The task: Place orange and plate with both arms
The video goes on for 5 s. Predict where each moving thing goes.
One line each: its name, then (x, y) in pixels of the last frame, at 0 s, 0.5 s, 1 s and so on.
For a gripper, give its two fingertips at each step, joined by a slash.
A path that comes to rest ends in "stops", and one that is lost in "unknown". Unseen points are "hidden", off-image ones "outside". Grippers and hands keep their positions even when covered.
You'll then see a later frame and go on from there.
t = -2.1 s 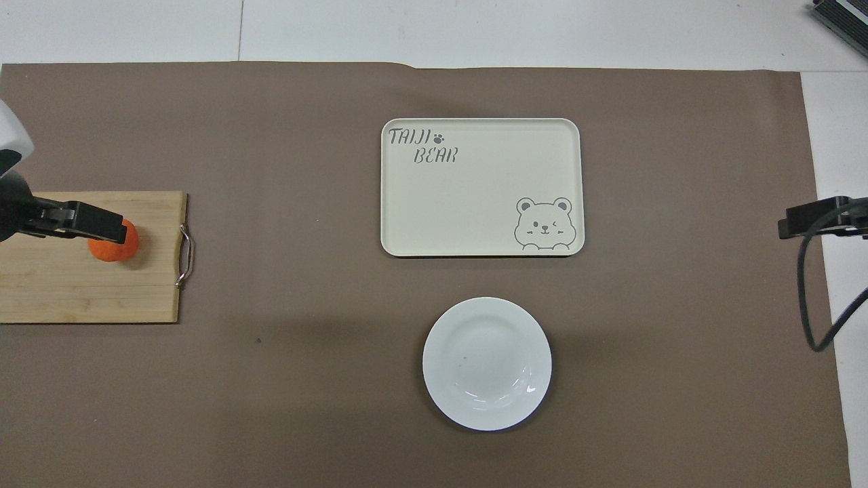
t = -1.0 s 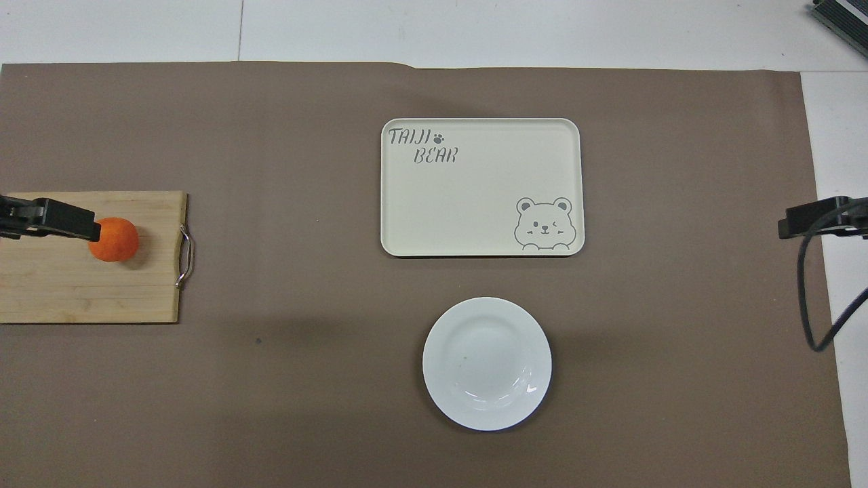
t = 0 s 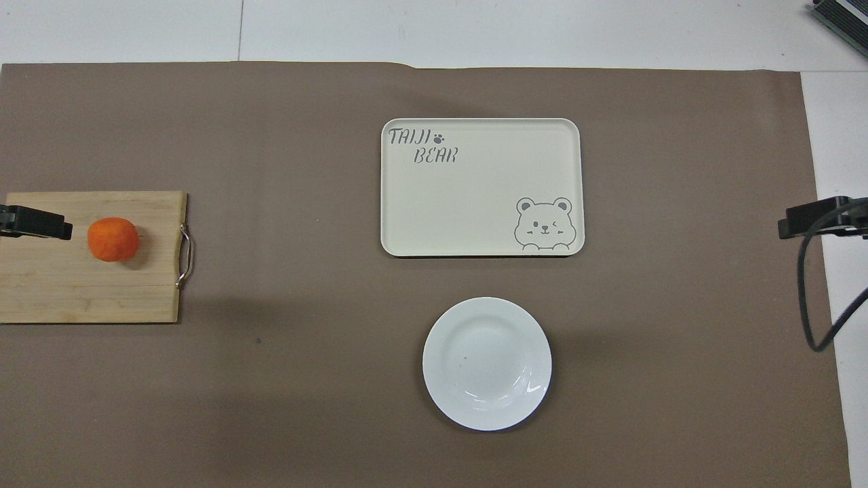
orange: (113, 240) (113, 240) (113, 240) (113, 240) (112, 239) (102, 234) (75, 227) (59, 231) (99, 233) (230, 246) (293, 263)
robot's left gripper: (66, 234)/(2, 229) (91, 231)/(34, 227) (117, 228)/(65, 225) (134, 233)/(85, 231) (138, 241)/(99, 239) (129, 231)/(89, 233) (104, 226)/(56, 230) (69, 233)/(12, 238) (148, 225)/(92, 233) (267, 242)/(214, 251) (369, 274)/(321, 284)

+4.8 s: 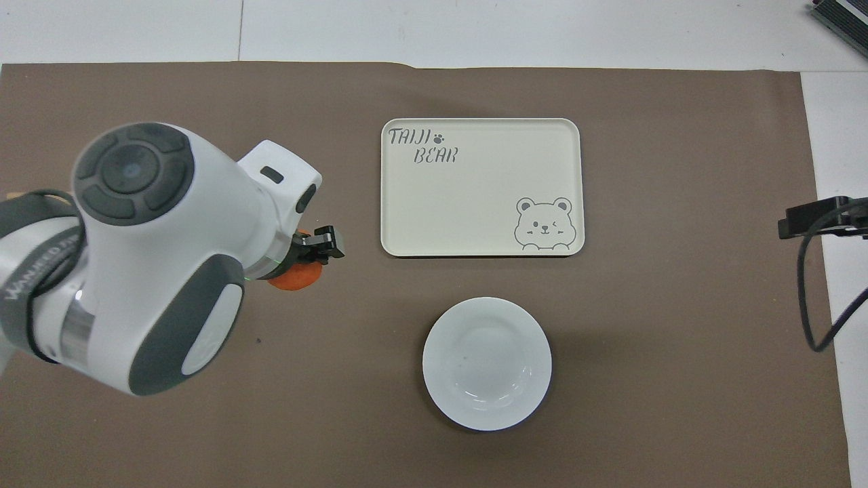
orange: (293, 263) hidden hidden hidden (490, 362) stops
robot's left gripper: (334, 260)/(284, 270) (418, 286)/(374, 297) (473, 319)/(432, 331) (494, 345)/(457, 356) (511, 348)/(465, 364) (461, 296)/(410, 314) (349, 230)/(292, 242) (237, 211)/(175, 212) (135, 220)/(66, 216) (120, 222)/(46, 217) (120, 222)/(46, 217)
robot's right gripper: (864, 230)/(786, 229) (864, 230)/(786, 229) (864, 230)/(786, 229) (864, 230)/(786, 229) (864, 230)/(786, 229) outside/(796, 233) (786, 235)/(719, 237) (686, 260)/(636, 265) (621, 291)/(586, 296) (580, 322)/(551, 326) (564, 342)/(538, 346)

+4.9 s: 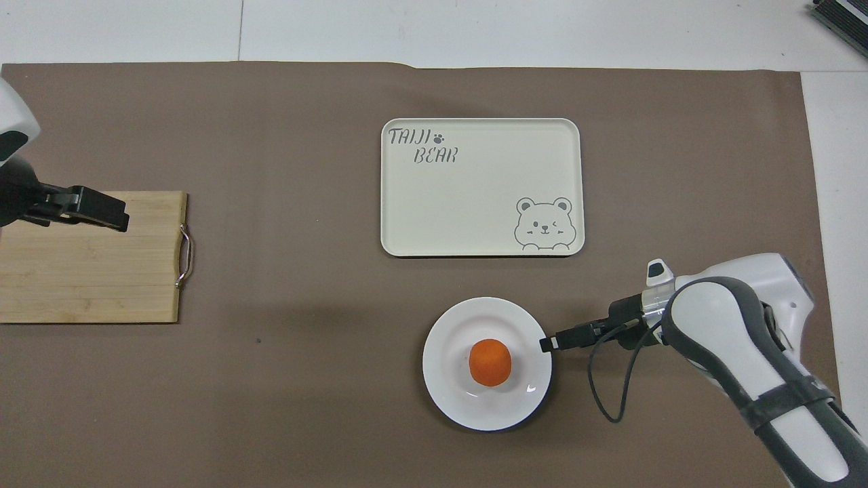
orange: (490, 362) (490, 362) (489, 362) (479, 360) (450, 349) (437, 337) (434, 333) (433, 271) (436, 187) (441, 162) (444, 157)
white round plate: (487, 363) (487, 363) (486, 363) (482, 362) (476, 358) (466, 340) (464, 334) (463, 277) (466, 196) (470, 174) (472, 168)
robot's right gripper: (567, 340)/(541, 345) (554, 354)/(529, 355) (544, 359)/(521, 360) (531, 361)/(525, 362) (524, 355)/(523, 355) (515, 341)/(514, 341) (513, 308)/(512, 307) (515, 258)/(514, 257) (516, 210)/(515, 209) (523, 181)/(522, 180) (519, 183)/(518, 182)

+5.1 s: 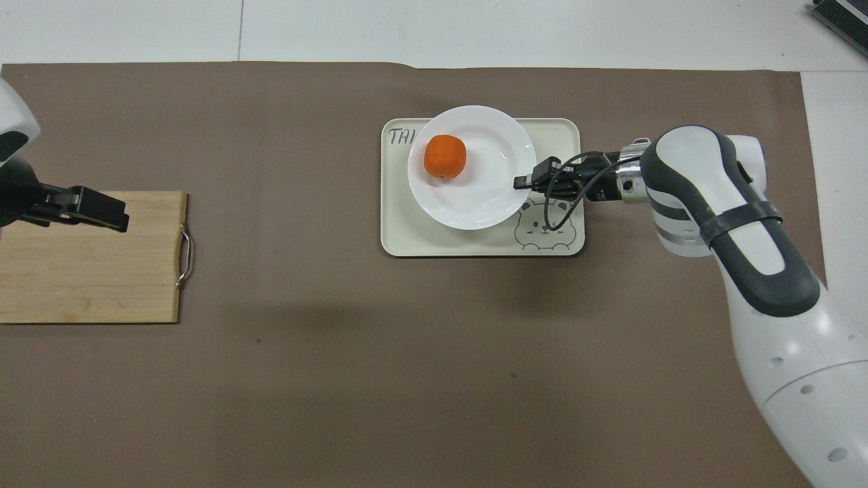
robot's right gripper: (518, 184)/(517, 183) (518, 193)/(517, 192) (520, 196)/(518, 194) (537, 199)/(520, 185) (567, 194)/(538, 184) (622, 182)/(580, 177) (685, 185)/(637, 176) (751, 193)/(696, 185) (819, 218)/(752, 212) outside/(804, 233) outside/(801, 244)

